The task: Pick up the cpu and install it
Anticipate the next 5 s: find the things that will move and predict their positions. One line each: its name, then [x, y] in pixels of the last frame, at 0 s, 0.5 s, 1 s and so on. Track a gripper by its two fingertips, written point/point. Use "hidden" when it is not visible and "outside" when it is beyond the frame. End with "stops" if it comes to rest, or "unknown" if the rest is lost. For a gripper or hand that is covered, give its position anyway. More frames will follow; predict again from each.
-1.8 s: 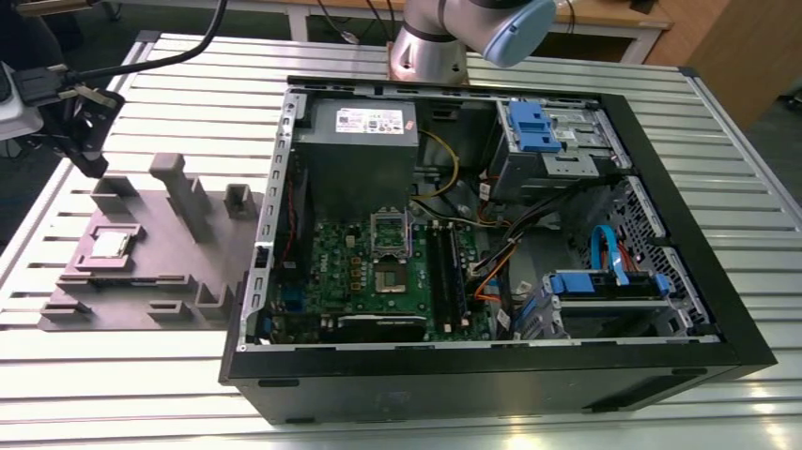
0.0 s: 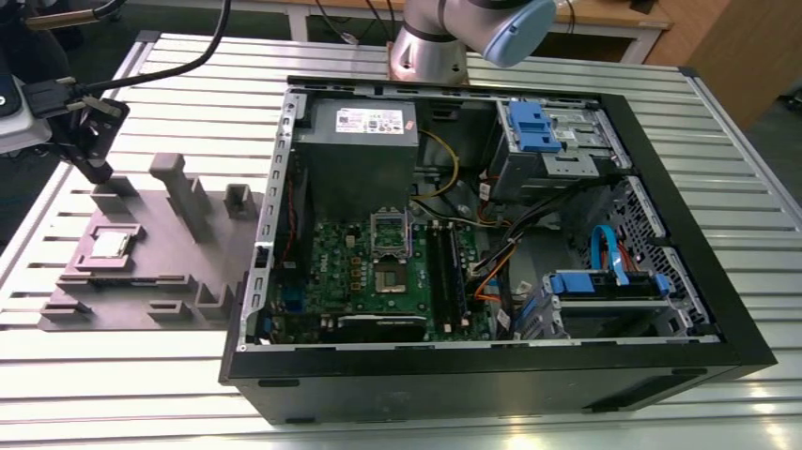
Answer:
gripper: [106, 190]/[106, 190] [107, 192]/[107, 192] [107, 192]/[107, 192] [106, 192]/[106, 192] [102, 193]/[102, 193] [100, 198]/[99, 198] [98, 203]/[97, 203] [96, 208]/[96, 208] [94, 213]/[93, 213] [93, 218]/[93, 218] [94, 222]/[94, 222]

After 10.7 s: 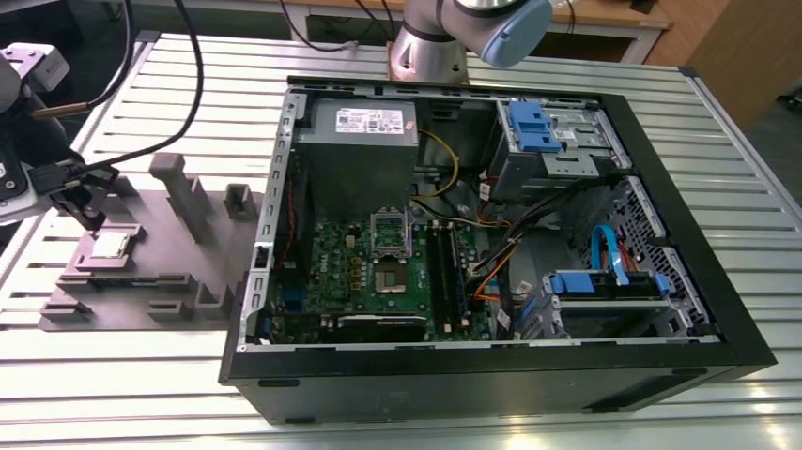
gripper: [101, 237]/[101, 237] [104, 241]/[104, 241] [106, 244]/[106, 244] [108, 247]/[108, 247] [109, 248]/[109, 248] [110, 249]/[110, 249] [111, 250]/[111, 250] [111, 250]/[111, 250] [113, 250]/[110, 250] [121, 251]/[102, 250] [129, 250]/[92, 249]

